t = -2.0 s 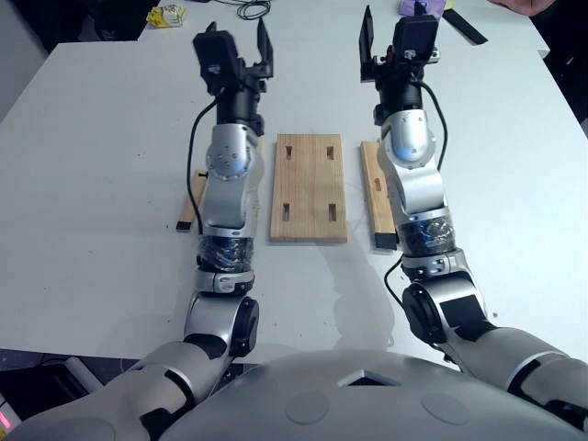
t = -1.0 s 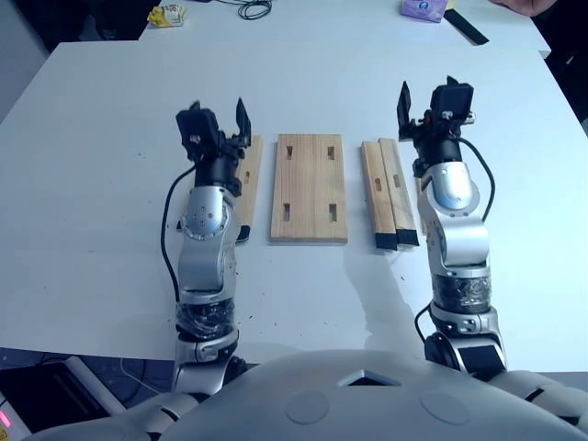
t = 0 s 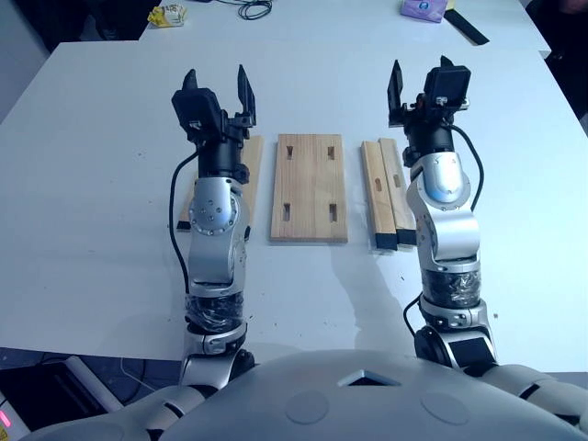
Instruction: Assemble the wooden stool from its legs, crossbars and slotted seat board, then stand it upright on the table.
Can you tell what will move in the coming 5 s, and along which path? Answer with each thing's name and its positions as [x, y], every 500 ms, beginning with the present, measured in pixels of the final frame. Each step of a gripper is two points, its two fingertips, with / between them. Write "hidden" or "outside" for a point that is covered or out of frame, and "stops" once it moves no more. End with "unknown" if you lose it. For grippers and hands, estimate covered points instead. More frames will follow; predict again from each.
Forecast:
short wooden crossbar with black tape: [193, 200] [193, 200] [193, 200] [193, 200] [193, 200] [192, 198] [190, 196] [192, 152] [195, 98] [205, 57] [246, 68]
left gripper: [193, 69]/[241, 64] [183, 119]/[223, 127] [165, 160]/[198, 172] [175, 185]/[206, 196] [178, 187]/[206, 198] [180, 186]/[203, 194] [182, 191]/[200, 195] [183, 137]/[200, 139] [185, 68]/[200, 67] [195, 18]/[209, 17] [237, 45]/[250, 50]
right gripper: [396, 60]/[442, 56] [401, 74]/[444, 70] [411, 79]/[454, 75] [418, 81]/[461, 78] [420, 83]/[462, 80] [423, 85]/[465, 83] [427, 87]/[471, 87] [394, 86]/[430, 81] [351, 85]/[376, 72] [313, 78]/[331, 61] [300, 50]/[317, 40]

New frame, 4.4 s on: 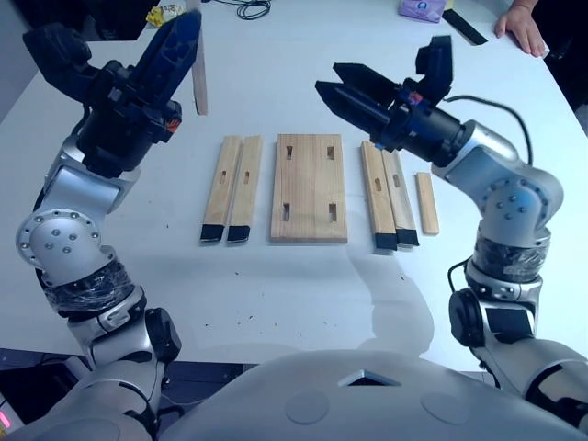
short wooden crossbar with black tape: [197, 55] [238, 66] [279, 77] [300, 84] [305, 87] [312, 87] [338, 92] [378, 145] [395, 155] [405, 157] [405, 162]
left gripper: [187, 13]/[200, 10] [229, 39]/[242, 43] [271, 66]/[284, 76] [293, 80]/[304, 94] [298, 85]/[309, 101] [299, 86]/[310, 102] [291, 97]/[302, 122] [257, 73]/[271, 96] [247, 74]/[263, 93] [248, 81]/[264, 100] [249, 84]/[264, 102]
right gripper: [316, 84]/[334, 65] [303, 56]/[319, 44] [290, 28]/[305, 23] [281, 28]/[290, 23] [279, 41]/[282, 34] [289, 44]/[292, 35] [317, 64]/[322, 51] [358, 141]/[362, 125] [378, 157]/[380, 141] [388, 154]/[391, 140] [388, 158]/[392, 144]

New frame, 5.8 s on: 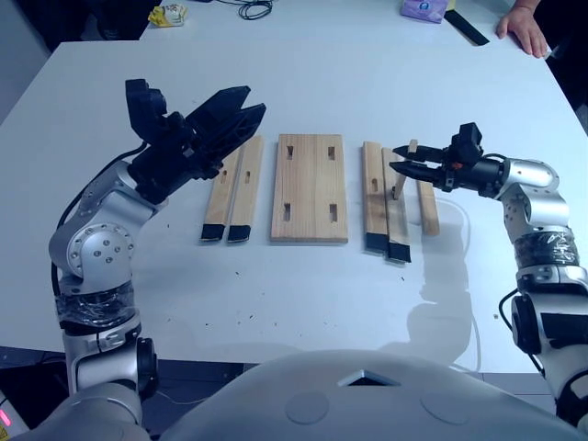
short wooden crossbar with black tape: [404, 170] [381, 186] [388, 184] [401, 175] [407, 170] [409, 167] [406, 168] [396, 179] [390, 185] [394, 185] [397, 186]
pale wooden leg with black taped end: [395, 205] [377, 217] [379, 215] [386, 207] [386, 201] [387, 198] [385, 200] [379, 212] stops
wooden leg with black taped end: [375, 197] [358, 199] [355, 197] [355, 189] [354, 179] [354, 175] stops
right gripper: [389, 164]/[392, 150] [365, 186]/[367, 169] [372, 181]/[375, 166] [387, 167]/[392, 154] [394, 160]/[401, 149] [396, 155]/[404, 145] [393, 157]/[401, 147] [380, 170]/[387, 158] [375, 178]/[381, 165] [373, 148]/[388, 131] [371, 117]/[394, 97]

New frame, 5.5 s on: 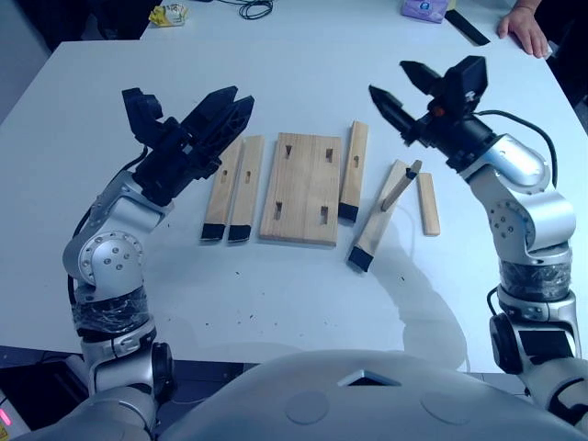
short wooden crossbar with black tape: [401, 186] [401, 186] [401, 186] [399, 186] [397, 186] [396, 186] [396, 186] [392, 182] [388, 174] [390, 173] [399, 171]
pale wooden leg with black taped end: [380, 215] [380, 215] [380, 215] [379, 215] [378, 215] [378, 215] [378, 215] [380, 211] [385, 204] [388, 202] [392, 201]
left gripper: [237, 87]/[253, 96] [235, 87]/[251, 96] [232, 87]/[250, 96] [213, 95]/[232, 100] [194, 104]/[213, 105] [182, 111]/[201, 109] [193, 111]/[211, 109] [192, 106]/[211, 105] [185, 108]/[204, 106] [185, 115]/[204, 113] [186, 118]/[205, 116]
right gripper: [369, 86]/[401, 62] [365, 104]/[396, 81] [361, 122]/[392, 99] [374, 172]/[394, 144] [386, 221]/[396, 188] [382, 252]/[387, 219] [341, 227]/[359, 203] [359, 230]/[374, 205] [380, 229]/[394, 205] [380, 219]/[400, 203] [381, 211]/[405, 202]

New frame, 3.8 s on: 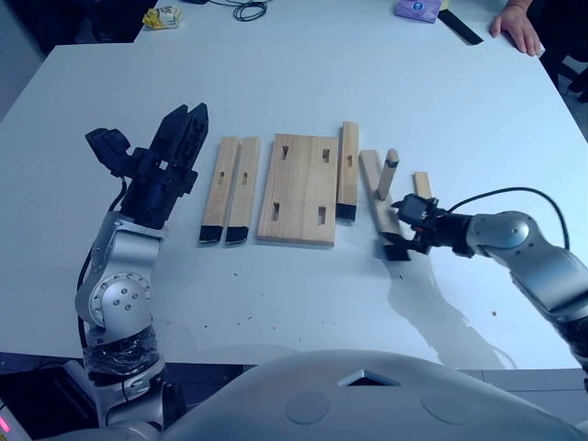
short wooden crossbar with black tape: [387, 175] [389, 173] [391, 172] [400, 170] [402, 169] [444, 85] [423, 13] [389, 10] [385, 24] [382, 39] [386, 44]
pale wooden leg with black taped end: [383, 205] [387, 203] [390, 201] [392, 201] [394, 200] [405, 117] [372, 60] [336, 67] [319, 80] [301, 94] [301, 95]
left gripper: [186, 105]/[204, 103] [185, 112]/[204, 110] [185, 120]/[204, 117] [189, 115]/[208, 112] [194, 110]/[212, 105] [216, 76]/[227, 72] [268, 46]/[276, 42] [300, 43]/[311, 38] [310, 48]/[324, 41] [321, 52]/[336, 45] [315, 51]/[331, 43]
right gripper: [380, 233]/[391, 206] [380, 223]/[398, 204] [380, 213]/[404, 202] [382, 208]/[405, 200] [384, 202]/[404, 196] [395, 129]/[420, 123] [360, 69]/[386, 61] [328, 75]/[351, 64] [323, 100]/[343, 85] [317, 125]/[334, 105] [311, 126]/[333, 107]

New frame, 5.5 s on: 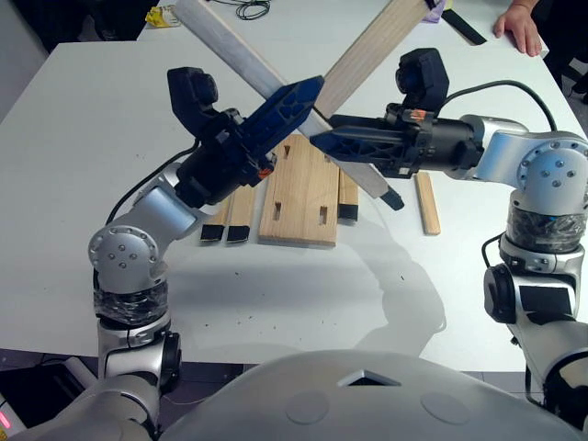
short wooden crossbar with black tape: [376, 50] [363, 54] [332, 67] [305, 122] [298, 150] [288, 161] [288, 165] [291, 172] [308, 179] [311, 180] [326, 186]
pale wooden leg with black taped end: [288, 100] [291, 117] [266, 119] [240, 143] [233, 160] [227, 168] [227, 172] [230, 178] [246, 187] [249, 188] [265, 194]
wooden leg with black taped end: [348, 171] [348, 171] [348, 171] [348, 171] [348, 171] [348, 171] [348, 171] [350, 171] [354, 170] [354, 170] [360, 170]
slotted wooden seat board: [301, 190] [301, 190] [301, 190] [301, 190] [301, 190] [301, 190] [300, 191] [303, 194] [315, 200] [311, 195] [323, 202]
left gripper: [309, 83]/[324, 77] [307, 96]/[321, 96] [289, 102]/[299, 110] [269, 132]/[277, 153] [262, 150]/[269, 177] [253, 159]/[259, 185] [254, 162]/[260, 189] [257, 168]/[262, 195] [273, 178]/[277, 203] [275, 178]/[281, 205] [290, 183]/[296, 210]
right gripper: [310, 139]/[327, 118] [316, 138]/[330, 108] [336, 159]/[340, 123] [365, 163]/[370, 126] [381, 157]/[389, 123] [385, 157]/[394, 123] [383, 155]/[392, 123] [381, 156]/[390, 123] [378, 157]/[388, 124] [378, 155]/[389, 123] [371, 174]/[384, 143]

